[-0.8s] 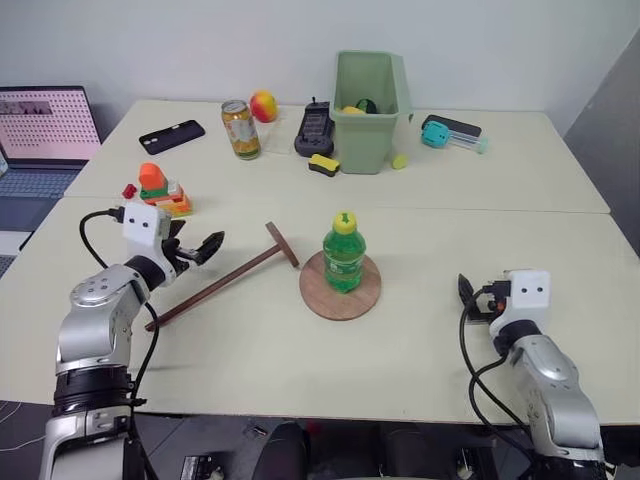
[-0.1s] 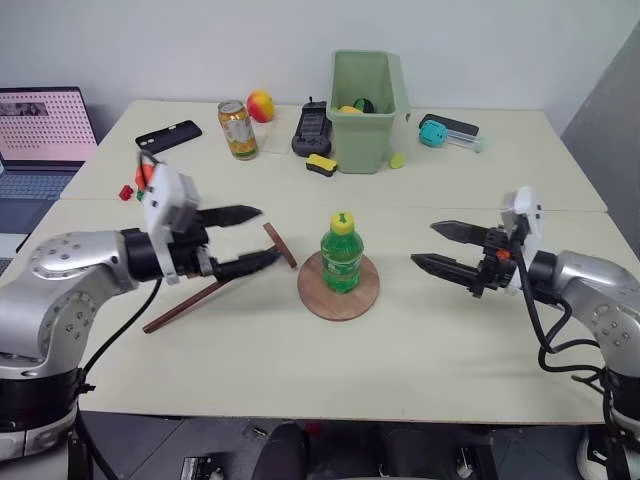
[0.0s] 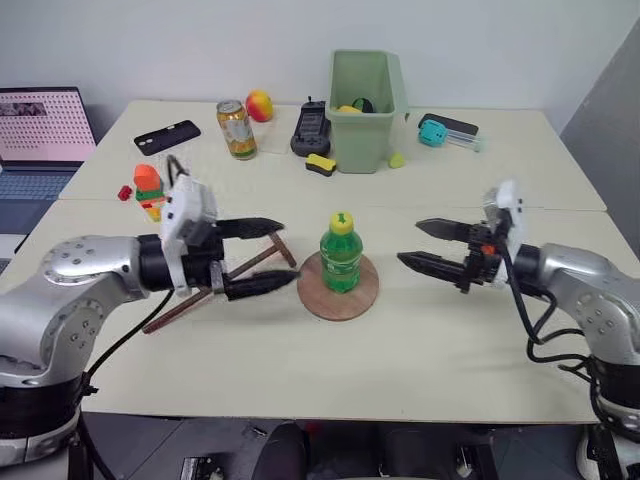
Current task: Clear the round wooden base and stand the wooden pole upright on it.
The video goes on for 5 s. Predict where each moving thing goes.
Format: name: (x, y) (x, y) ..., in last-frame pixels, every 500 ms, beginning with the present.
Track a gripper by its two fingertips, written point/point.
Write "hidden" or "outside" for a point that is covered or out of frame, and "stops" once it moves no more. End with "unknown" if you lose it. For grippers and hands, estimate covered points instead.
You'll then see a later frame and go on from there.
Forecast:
green soda bottle with yellow cap: (343, 255) (343, 255) (343, 255) (382, 228) (450, 182) (465, 174) (465, 174) (468, 174) (472, 173) (475, 174) (478, 175)
wooden pole with disc top: (231, 274) (231, 274) (231, 274) (222, 266) (209, 257) (202, 250) (197, 247) (198, 246) (202, 244) (229, 212) (274, 160)
left gripper: (285, 226)/(301, 273) (288, 220)/(306, 267) (290, 214)/(311, 261) (303, 204)/(324, 251) (320, 196)/(342, 243) (324, 193)/(346, 240) (239, 188)/(269, 223) (193, 198)/(221, 220) (210, 219)/(227, 232) (239, 191)/(249, 200) (279, 139)/(284, 147)
right gripper: (396, 255)/(415, 224) (366, 244)/(385, 218) (336, 232)/(355, 211) (374, 199)/(393, 182) (448, 149)/(465, 136) (463, 129)/(493, 121) (407, 169)/(436, 146) (364, 233)/(383, 192) (351, 288)/(365, 240) (358, 297)/(373, 249) (373, 296)/(393, 250)

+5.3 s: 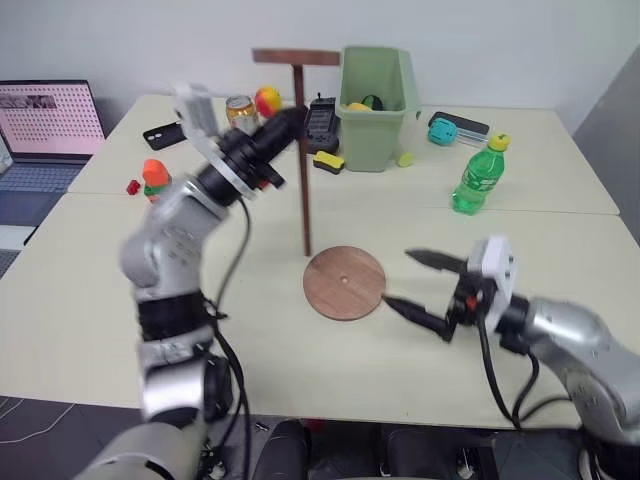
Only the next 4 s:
green soda bottle with yellow cap: (480, 176) (478, 176) (479, 179) (475, 183) (472, 187) (466, 192) (464, 194) (467, 189) (474, 182)
wooden pole with disc top: (300, 128) (330, 166) (347, 180) (345, 186) (343, 192) (341, 200) (338, 205) (337, 202) (341, 199)
left gripper: (303, 108)/(306, 116) (331, 149)/(337, 157) (349, 168)/(356, 174) (346, 177)/(354, 184) (344, 186)/(351, 195) (342, 198)/(349, 206) (339, 208)/(346, 216) (332, 214)/(342, 232) (309, 235)/(320, 278)
right gripper: (381, 296)/(404, 251) (383, 331)/(406, 287) (385, 332)/(409, 289) (384, 327)/(409, 285) (383, 322)/(409, 281) (383, 318)/(409, 278) (383, 315)/(409, 276) stops

